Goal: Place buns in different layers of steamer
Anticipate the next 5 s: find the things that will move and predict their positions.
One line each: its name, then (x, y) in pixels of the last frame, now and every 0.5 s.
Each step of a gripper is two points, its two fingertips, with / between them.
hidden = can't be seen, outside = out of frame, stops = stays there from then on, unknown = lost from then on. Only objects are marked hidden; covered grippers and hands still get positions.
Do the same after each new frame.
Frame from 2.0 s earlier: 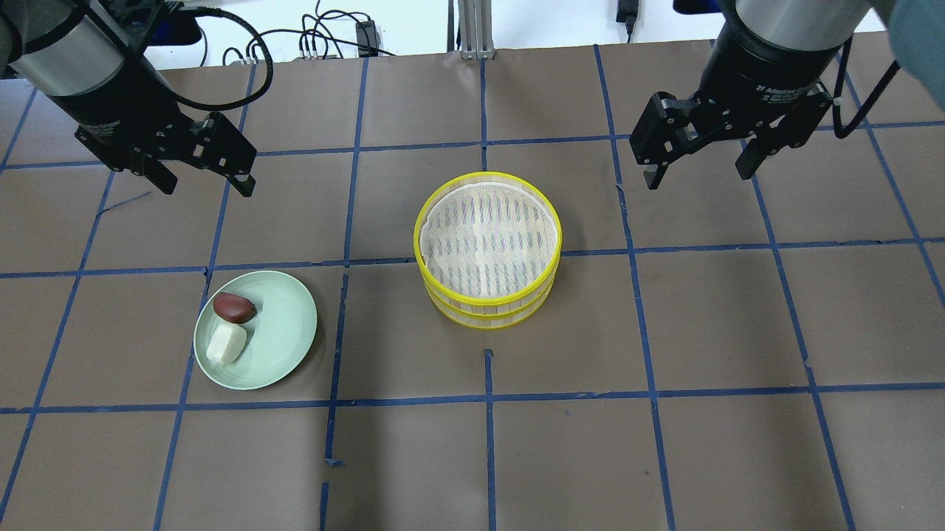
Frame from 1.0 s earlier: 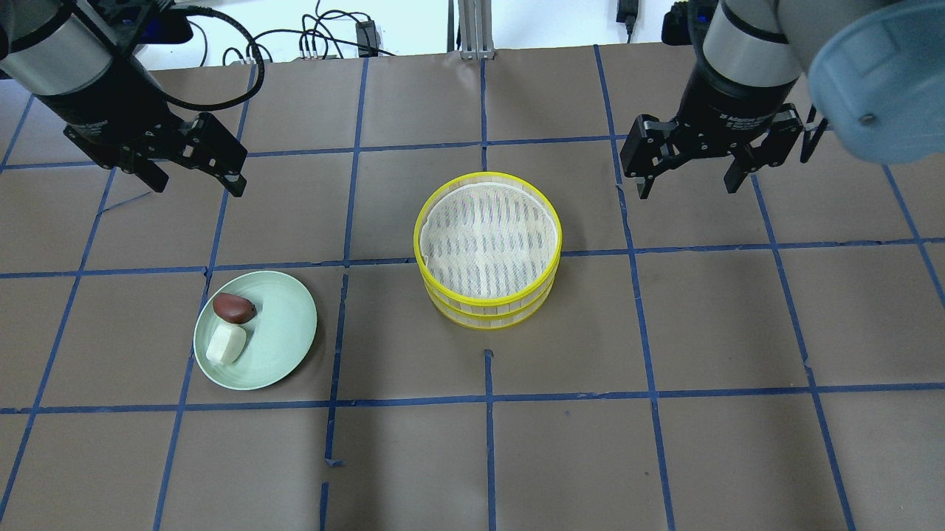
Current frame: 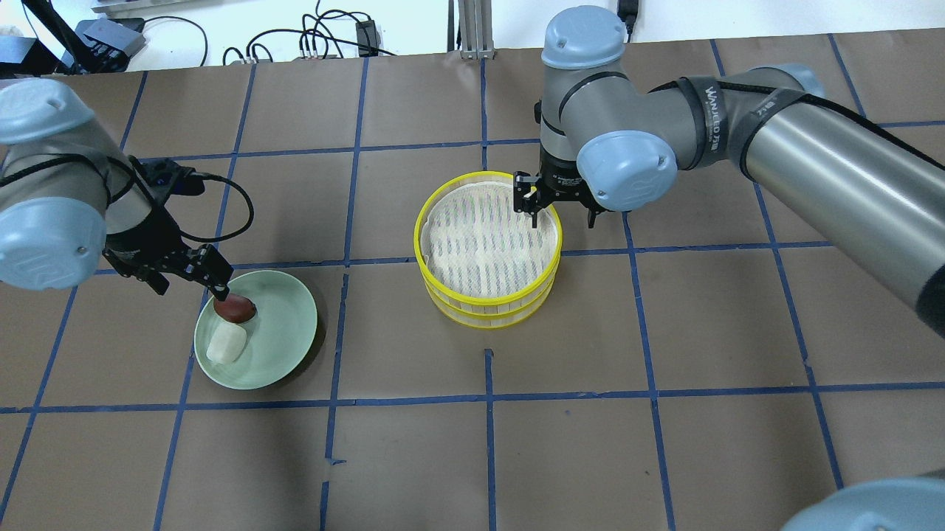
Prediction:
yellow-rimmed steamer tray: (487, 242) (489, 239) (505, 227) (573, 210) (677, 203) (745, 198) (763, 194) (766, 190) (699, 192) (583, 197) (508, 208)
white bun: (226, 344) (226, 344) (227, 338) (256, 302) (318, 247) (385, 224) (456, 245) (497, 266) (509, 276) (509, 276) hidden
brown bun: (233, 307) (233, 307) hidden (240, 298) (244, 290) stops
robot's left gripper: (165, 295)/(221, 301) (195, 337)/(244, 341) (207, 354)/(248, 353) (219, 304)/(227, 304) (314, 227)/(319, 226) (441, 206)/(445, 204) (467, 229)/(494, 219) (410, 213)/(464, 203) (285, 214)/(338, 213) (210, 253)/(258, 255) (222, 285)/(263, 284)
robot's right gripper: (538, 225)/(586, 225) (554, 244)/(569, 245) (568, 232)/(573, 232) (657, 202)/(662, 202) (792, 192)/(797, 191) (832, 182)/(838, 181) (836, 178)/(842, 177) (838, 176)/(844, 175) (774, 181)/(779, 181) (657, 196)/(662, 197) (572, 222)/(578, 223)

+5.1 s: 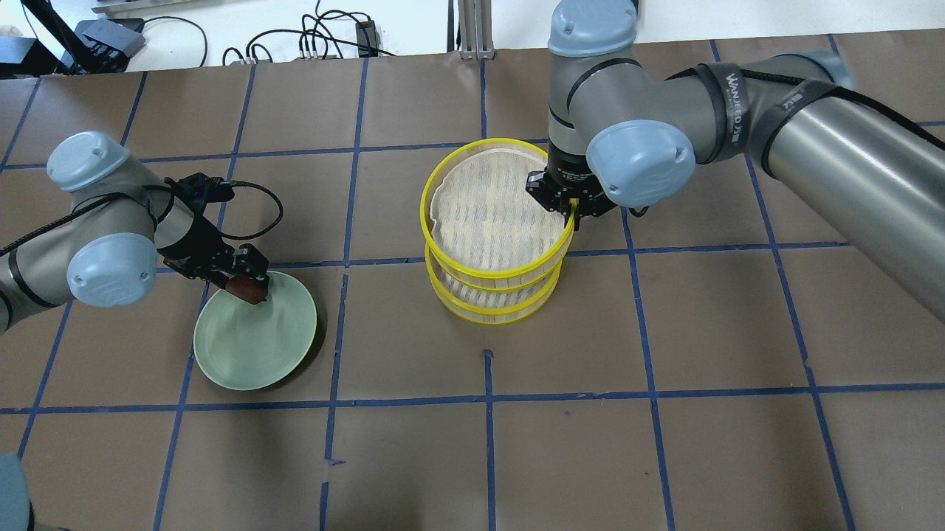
yellow-rimmed steamer tray: (496, 212) (494, 226) (494, 231) (495, 233) (495, 235) stops
brown bun: (247, 286) (247, 253) (260, 223) (265, 207) (266, 195) (266, 193) (329, 195) (402, 198) (475, 201) (463, 208) (451, 216)
robot's left gripper: (225, 287)/(263, 286) (236, 254)/(243, 254) (256, 207)/(262, 206) (256, 194)/(263, 193) (252, 193)/(259, 192) (253, 192)/(259, 191) (282, 195)/(288, 194) (361, 192)/(367, 190) (464, 202)/(469, 198) (469, 214)/(499, 197) (440, 213)/(495, 191)
robot's right gripper: (562, 229)/(567, 229) (562, 237)/(567, 238) (563, 241)/(568, 242) (563, 244)/(568, 244) (562, 246)/(567, 247) (557, 248)/(562, 249) (550, 228)/(592, 231) (621, 165)/(679, 167) (668, 137)/(739, 130) (656, 151)/(733, 141) (659, 153)/(740, 145)

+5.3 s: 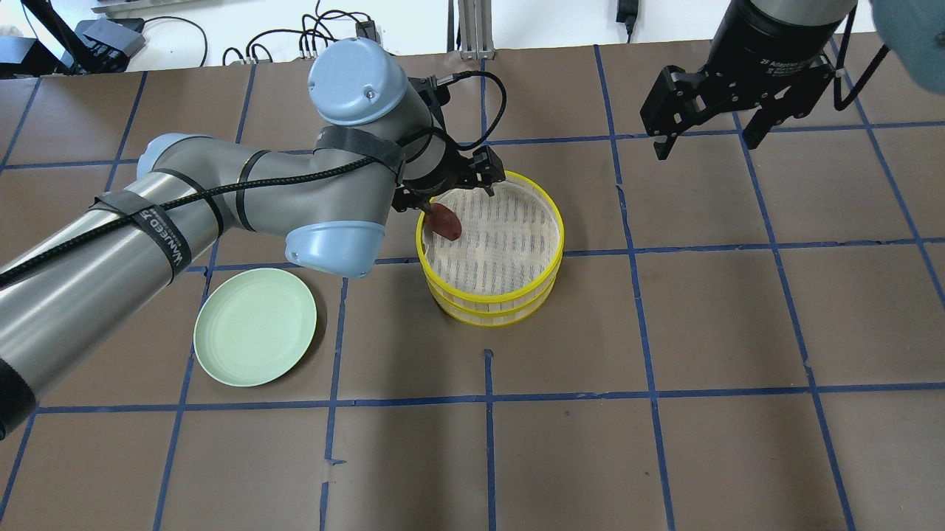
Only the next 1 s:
robot's left gripper: (429, 208)/(485, 190) (340, 184)/(398, 180) (220, 184)/(287, 179)
robot's right gripper: (661, 153)/(742, 144) (668, 156)/(752, 149) (687, 154)/(775, 148)

